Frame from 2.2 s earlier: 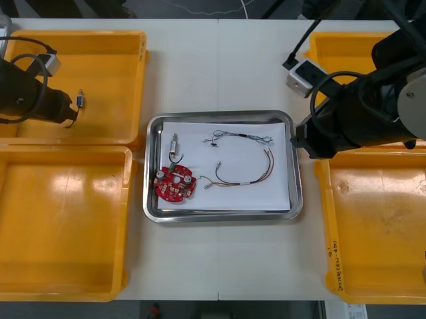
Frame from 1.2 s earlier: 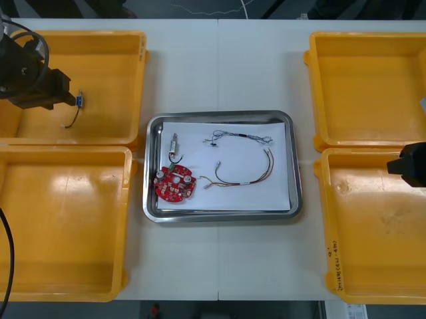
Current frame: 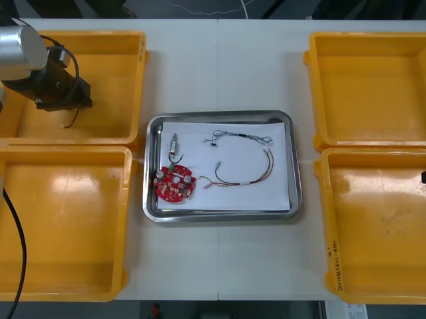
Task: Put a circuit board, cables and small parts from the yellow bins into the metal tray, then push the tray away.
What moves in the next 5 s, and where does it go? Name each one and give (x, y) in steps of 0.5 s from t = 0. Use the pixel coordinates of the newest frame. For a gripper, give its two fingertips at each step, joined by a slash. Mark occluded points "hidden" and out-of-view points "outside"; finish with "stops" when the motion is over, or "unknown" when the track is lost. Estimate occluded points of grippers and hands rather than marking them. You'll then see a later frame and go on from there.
blue solenoid with wire: (79, 104) (78, 104) (78, 104) (78, 95) (86, 88) (128, 100) (154, 116) (179, 133) (190, 141) (193, 144) (194, 146)
robot's left gripper: (91, 106)/(73, 108) (85, 108)/(79, 108) (86, 108)/(80, 108) (81, 99)/(74, 100) (92, 91)/(85, 89) (140, 105)/(133, 104) (181, 124)/(174, 122) (196, 140)/(190, 138) (197, 148)/(191, 147) (204, 150)/(185, 144) (200, 151)/(181, 145)

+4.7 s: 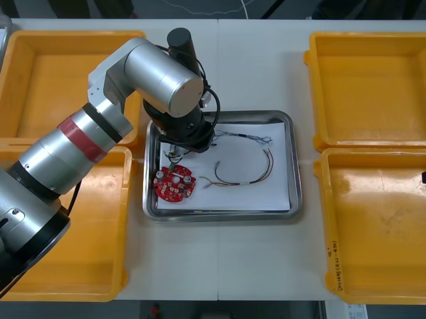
robot's left gripper: (204, 150)/(185, 144) (197, 142)/(177, 136) (173, 118)/(151, 115) (137, 100)/(115, 99) (89, 115)/(66, 116) (60, 148)/(36, 149) (35, 166)/(10, 169) stops
robot's right gripper: (423, 180)/outside (421, 180)/outside (402, 183)/outside (352, 185)/(373, 179) (303, 202)/(318, 186) (260, 206)/(267, 181) (229, 222)/(227, 197) (226, 233)/(223, 210) (223, 236)/(219, 213) (227, 231)/(223, 209) (224, 222)/(223, 214)

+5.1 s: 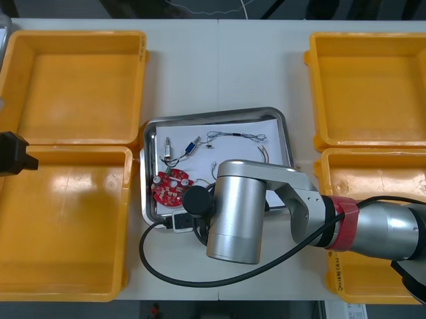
blue solenoid with wire: (189, 149) (192, 142) (198, 126) (199, 108) (198, 89) (197, 73) (195, 64) (199, 55) stops
metal tray: (218, 165) (220, 158) (224, 144) (224, 126) (222, 105) (219, 89) (217, 79) (221, 70) stops
round red circuit board: (172, 187) (175, 179) (179, 161) (178, 141) (177, 120) (176, 103) (174, 92) (180, 83) stops
small silver motor: (168, 152) (172, 143) (177, 126) (179, 108) (179, 89) (178, 73) (177, 63) (181, 54) stops
thin grey cable bundle: (232, 136) (236, 130) (241, 117) (243, 102) (241, 84) (240, 70) (238, 61) (240, 52) stops
multicoloured cable harness: (238, 173) (241, 167) (244, 152) (244, 134) hidden hidden hidden (240, 78) hidden hidden hidden
robot's right gripper: (223, 221)/(222, 214) (224, 215)/(224, 208) (227, 197)/(227, 190) (224, 176)/(224, 170) (222, 148)/(222, 143) (217, 131)/(218, 126) (214, 121)/(214, 116) (219, 112)/(219, 107) (219, 116)/(221, 97) (212, 120)/(215, 99) (221, 137)/(228, 115)

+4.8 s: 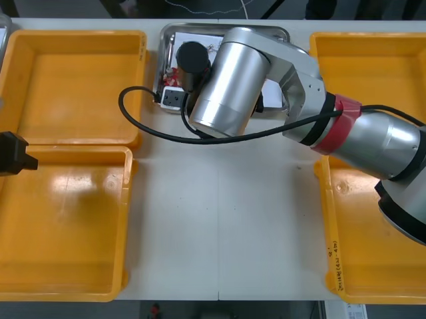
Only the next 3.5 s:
robot's right gripper: (210, 128)/(215, 106) (255, 147)/(266, 127) (308, 132)/(330, 123) (405, 151)/outside outside stops

